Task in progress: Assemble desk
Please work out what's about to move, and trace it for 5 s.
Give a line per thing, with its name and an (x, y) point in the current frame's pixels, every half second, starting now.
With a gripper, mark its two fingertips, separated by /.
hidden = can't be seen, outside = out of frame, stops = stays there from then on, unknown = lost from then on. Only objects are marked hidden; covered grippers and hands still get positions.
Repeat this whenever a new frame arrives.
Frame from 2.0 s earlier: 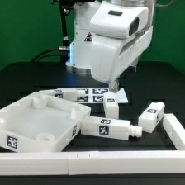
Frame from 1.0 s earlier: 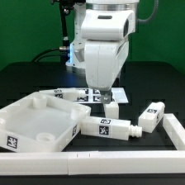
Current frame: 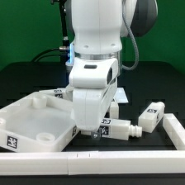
white table leg: (109, 128) (111, 127) (121, 116) (135, 86) (133, 86) (130, 84) (127, 82) (124, 80) (122, 80) (123, 83) (126, 89)
gripper: (97, 135)/(104, 120) (98, 133)/(102, 124) (109, 119)/(112, 113) (122, 88)/(124, 82) (119, 90)/(121, 85) (120, 83)/(119, 79) (123, 85)/(117, 81) (122, 83)/(113, 79) (130, 83)/(118, 82) (128, 86)/(116, 85) (132, 92)/(121, 91)

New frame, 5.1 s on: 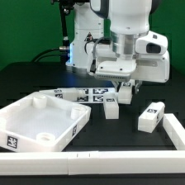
white table leg: (126, 90) (128, 92) (131, 95) (133, 97) stops
gripper: (131, 93)/(121, 92) (138, 99)/(127, 98) (145, 96)/(123, 93) (141, 88)/(118, 82) (131, 87)/(118, 78) (127, 87)/(124, 78) (113, 87)/(126, 77) (105, 89)/(126, 81) (101, 94)/(124, 88) (95, 102)/(118, 95) (98, 104)/(120, 96)

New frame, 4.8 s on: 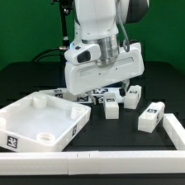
white table leg: (111, 106) (112, 104) (109, 101) (103, 98) (99, 99) stops
gripper: (97, 104)/(120, 96) (104, 102)/(114, 98) (99, 94)/(109, 92) (97, 93)/(108, 91) (94, 95)/(104, 94) (88, 96)/(111, 93) (87, 96)/(111, 93) (90, 92)/(113, 89) (103, 77)/(129, 76) stops

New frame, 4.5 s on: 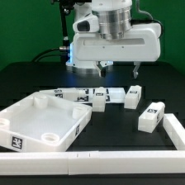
white table leg: (151, 117) (151, 117) (151, 117) (151, 117) (151, 117) (151, 117) (151, 117) (151, 117) (154, 113) (159, 107) (166, 100)
gripper: (103, 77)/(129, 76) (103, 77)/(129, 76) (130, 79)/(159, 79) (139, 83)/(168, 83) (153, 89)/(181, 88) (146, 103)/(173, 101) (145, 110)/(172, 108) (142, 112)/(169, 109) (148, 111)/(161, 110) (154, 95)/(165, 94) (159, 93)/(171, 93)

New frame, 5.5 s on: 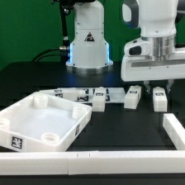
gripper: (154, 94)/(164, 93) (146, 88)/(169, 86) (136, 82)/(161, 78) (116, 83)/(141, 77) (115, 83)/(141, 76) (87, 79)/(116, 76) (76, 82)/(105, 82) (50, 89)/(79, 88) (37, 94)/(64, 95) (23, 93)/(51, 94) (17, 94)/(44, 98)

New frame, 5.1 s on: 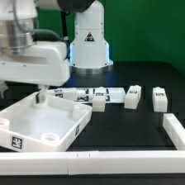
white tabletop: (42, 122) (42, 122) (40, 120) (40, 116) (57, 112) (73, 117) (75, 126) (95, 128) (116, 131) (120, 133) (122, 134)
gripper: (12, 96)/(39, 100) outside/(25, 115) (6, 113)/(18, 115) (10, 110)/(12, 110) (32, 99)/(34, 99) (54, 102)/(55, 103) (75, 105)/(75, 106) (94, 107)/(94, 109) (112, 112)/(112, 113) (119, 116)/(119, 118) (118, 117)/(119, 118)

